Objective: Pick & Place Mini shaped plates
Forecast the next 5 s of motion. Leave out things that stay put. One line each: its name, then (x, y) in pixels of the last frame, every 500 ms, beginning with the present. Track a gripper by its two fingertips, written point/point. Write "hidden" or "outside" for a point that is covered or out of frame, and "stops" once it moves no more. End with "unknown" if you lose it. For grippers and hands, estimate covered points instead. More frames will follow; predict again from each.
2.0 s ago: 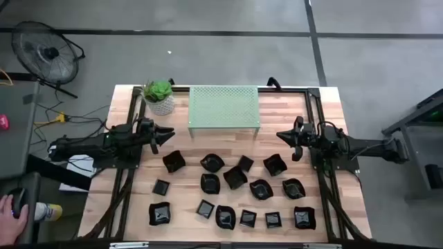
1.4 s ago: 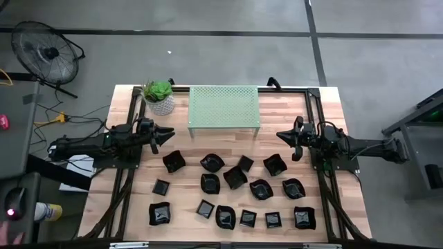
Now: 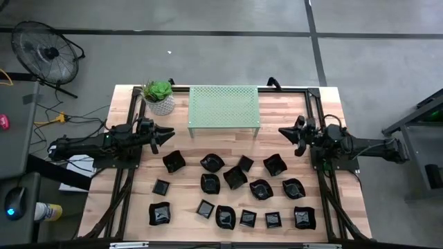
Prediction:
robot's right gripper: (278, 129)/(278, 128) (283, 125)/(283, 124) (286, 146)/(286, 146) (284, 155)/(285, 155) (280, 159)/(282, 157) (281, 160)/(286, 158) (280, 159)/(285, 156) (280, 161)/(284, 158) stops

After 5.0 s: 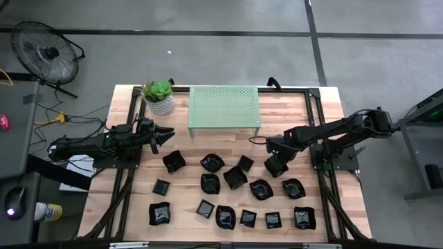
black square bowl: (276, 166) (275, 167) (266, 145) (257, 113) (248, 101) (247, 98) stops
robot's right gripper: (282, 161)/(282, 161) (281, 159)/(281, 159) (271, 140)/(271, 140) (264, 106)/(264, 106) (254, 97)/(254, 97) (254, 91)/(254, 91) (254, 94)/(254, 94) (255, 94)/(255, 94) (254, 94)/(255, 94) (253, 94)/(255, 94) (262, 97)/(264, 97)

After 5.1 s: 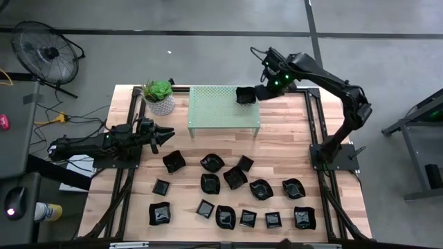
robot's right gripper: (265, 100)/(267, 100) (274, 114)/(276, 113) (266, 133)/(268, 132) (271, 157)/(273, 155) (272, 159)/(275, 158) (273, 177)/(277, 175) (274, 189)/(280, 186) (278, 189)/(284, 187) (287, 203)/(293, 201) (287, 218)/(294, 216) (292, 222)/(299, 220)

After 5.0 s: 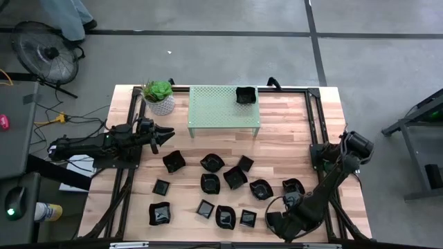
black square bowl: hidden (305, 218) (305, 218) (305, 218) (305, 218) (305, 218) (305, 218) (305, 220) (302, 219) (283, 199) hidden
robot's right gripper: (292, 222)/(299, 220) (292, 217)/(299, 215) (292, 216)/(299, 215) (291, 216)/(298, 215) (293, 216)/(297, 216) (293, 216)/(296, 215) (294, 216)/(295, 216) (296, 218)/(296, 218) (298, 215)/(298, 215) (284, 193)/(284, 193) (267, 162)/(267, 162)

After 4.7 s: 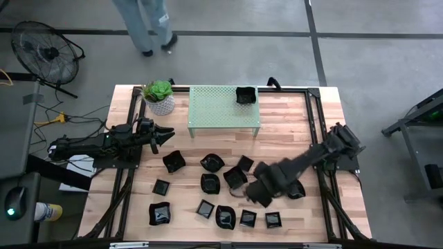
black square bowl: (271, 185) hidden hidden hidden (251, 93) (247, 94) stops
robot's right gripper: (276, 181)/(276, 181) (265, 151)/(265, 151) (271, 128)/(271, 128) (269, 107)/(269, 107) (250, 93)/(250, 93) (249, 94)/(249, 94) (249, 99)/(249, 99) (248, 99)/(248, 99) (247, 98)/(247, 98) (248, 97)/(248, 95) (249, 95)/(250, 90)

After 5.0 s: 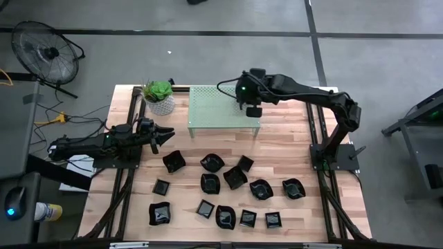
robot's right gripper: (249, 95)/(250, 90) (257, 106)/(259, 100) (267, 136)/(270, 130) (273, 167)/(275, 160) (281, 178)/(283, 172) (294, 186)/(298, 182) (296, 184)/(301, 180) (296, 186)/(301, 182) (298, 185)/(299, 184) (300, 184)/(300, 184) (302, 174)/(302, 174)

